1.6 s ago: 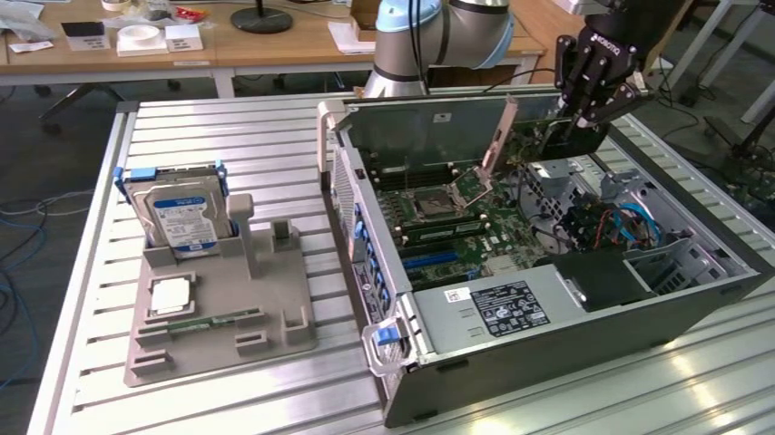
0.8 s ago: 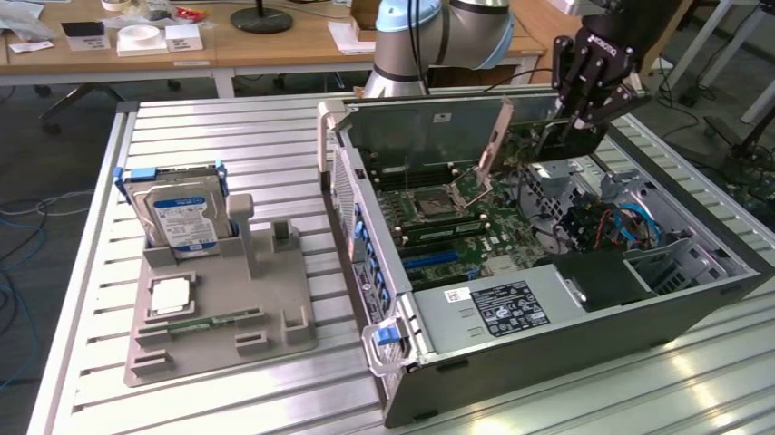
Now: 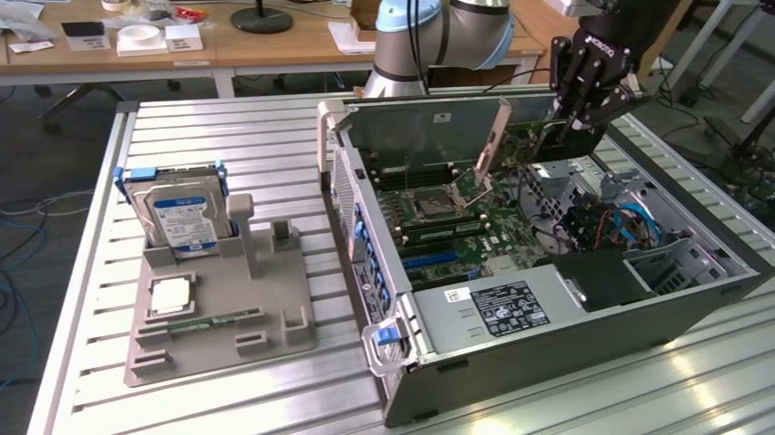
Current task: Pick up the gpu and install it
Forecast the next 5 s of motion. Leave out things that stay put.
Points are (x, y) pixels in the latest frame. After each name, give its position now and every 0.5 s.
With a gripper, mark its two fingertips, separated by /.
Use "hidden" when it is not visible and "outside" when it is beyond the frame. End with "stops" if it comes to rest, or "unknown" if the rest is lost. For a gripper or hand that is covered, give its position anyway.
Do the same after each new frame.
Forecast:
graphics card: (539, 144) (539, 144) (537, 145) (532, 146) (531, 146) (531, 146) (528, 147) (525, 149) (523, 151) (521, 152) (519, 156)
gripper: (556, 131)/(563, 140) (556, 131)/(563, 140) (554, 132)/(562, 140) (549, 133)/(556, 141) (549, 133)/(556, 142) (549, 134)/(556, 142) (544, 135)/(551, 143) (542, 136)/(549, 145) (541, 139)/(548, 148) stops

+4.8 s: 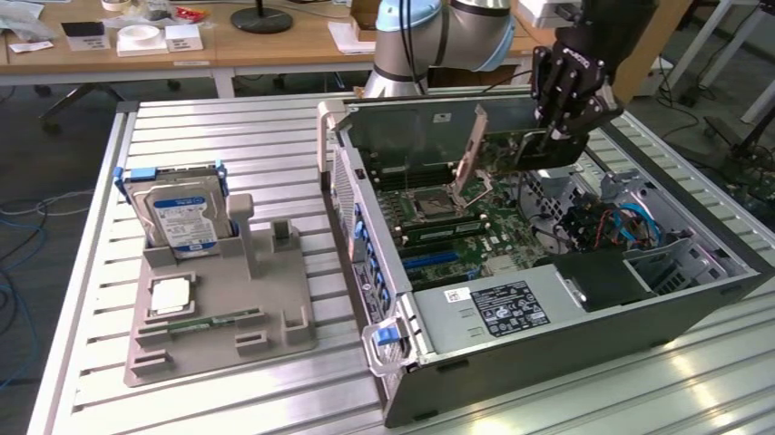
graphics card: (519, 153) (518, 160) (515, 165) (510, 170) (506, 174) (503, 177) (500, 180) (499, 180) (496, 180) stops
gripper: (537, 141)/(544, 149) (538, 146)/(545, 155) (533, 152)/(540, 161) (528, 157)/(535, 166) (523, 161)/(529, 170) (521, 163)/(528, 172) (519, 167)/(525, 176) (517, 167)/(524, 176) (515, 168)/(521, 177) stops

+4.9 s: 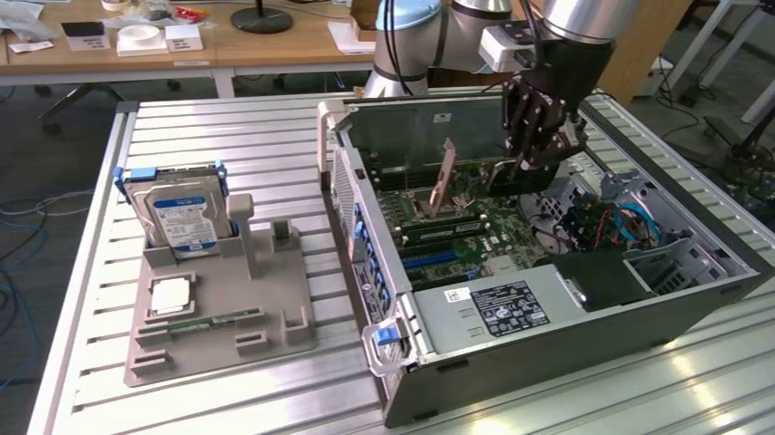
graphics card: (490, 181) (489, 183) (488, 185) (487, 186) (486, 188) (485, 190) (484, 192) (482, 192) stops
gripper: (509, 169)/(516, 178) (508, 171)/(514, 180) (506, 174)/(512, 183) (506, 174)/(512, 184) (505, 177)/(511, 186) (503, 181)/(509, 190) (503, 182)/(509, 191) stops

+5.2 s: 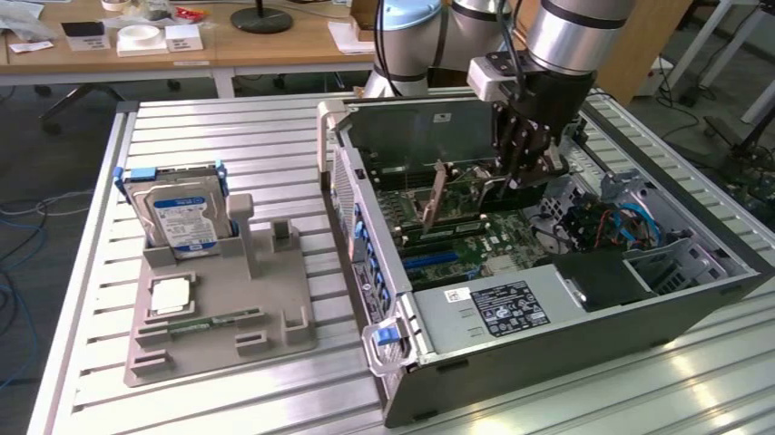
graphics card: (480, 197) (476, 198) (473, 200) (472, 203) (472, 204) (471, 207) (470, 210) (469, 212) (469, 213) (466, 214) (462, 216)
gripper: (499, 186)/(505, 195) (496, 187)/(502, 196) (494, 188)/(499, 197) (492, 191)/(498, 200) (492, 192)/(498, 201) (490, 196)/(496, 205) (489, 199)/(495, 208) (488, 201)/(494, 210) (488, 201)/(494, 210) (485, 202)/(490, 211) (481, 204)/(487, 213)

